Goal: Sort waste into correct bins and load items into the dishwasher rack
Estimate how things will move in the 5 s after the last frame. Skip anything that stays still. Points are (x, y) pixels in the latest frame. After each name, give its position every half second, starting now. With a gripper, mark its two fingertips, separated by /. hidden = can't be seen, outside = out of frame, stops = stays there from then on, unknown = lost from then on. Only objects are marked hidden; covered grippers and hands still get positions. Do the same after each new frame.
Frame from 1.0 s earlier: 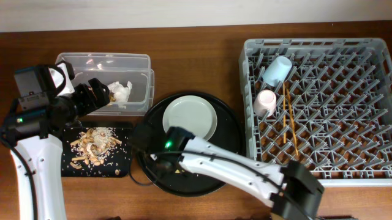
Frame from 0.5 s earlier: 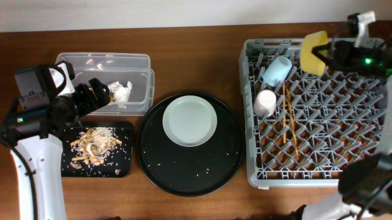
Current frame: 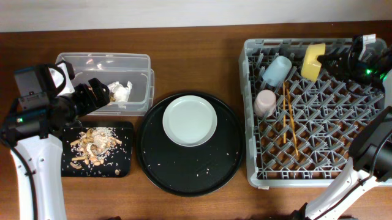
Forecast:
yellow bowl: (313, 62) (340, 86) (340, 86) (340, 86) (340, 86) hidden hidden hidden (340, 86) hidden hidden
light grey plate: (190, 120) (190, 120) (190, 120) (190, 120) (220, 114) (295, 99) (331, 92) (319, 90) (314, 94) stops
robot's right gripper: (318, 58)/(318, 58) (346, 94)/(347, 97) (224, 92)/(233, 89) (208, 118)/(219, 115) (213, 117)/(213, 117) (334, 79)/(335, 79) (358, 76)/(358, 76) (357, 70)/(357, 70) (311, 76)/(329, 68) (254, 63)/(283, 53) (279, 61)/(319, 45)

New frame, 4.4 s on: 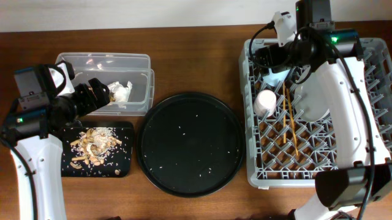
robot's left gripper: (80, 104)/(108, 89) (80, 103)/(108, 89) (79, 103)/(108, 88) (79, 103)/(108, 88) (79, 103)/(108, 88) (80, 103)/(109, 88) (111, 144)/(141, 141) (105, 139)/(136, 139) stops
robot's right gripper: (256, 63)/(286, 53) (260, 59)/(292, 47) (296, 175)/(342, 158) (268, 137)/(300, 130) (282, 132)/(314, 133) stops

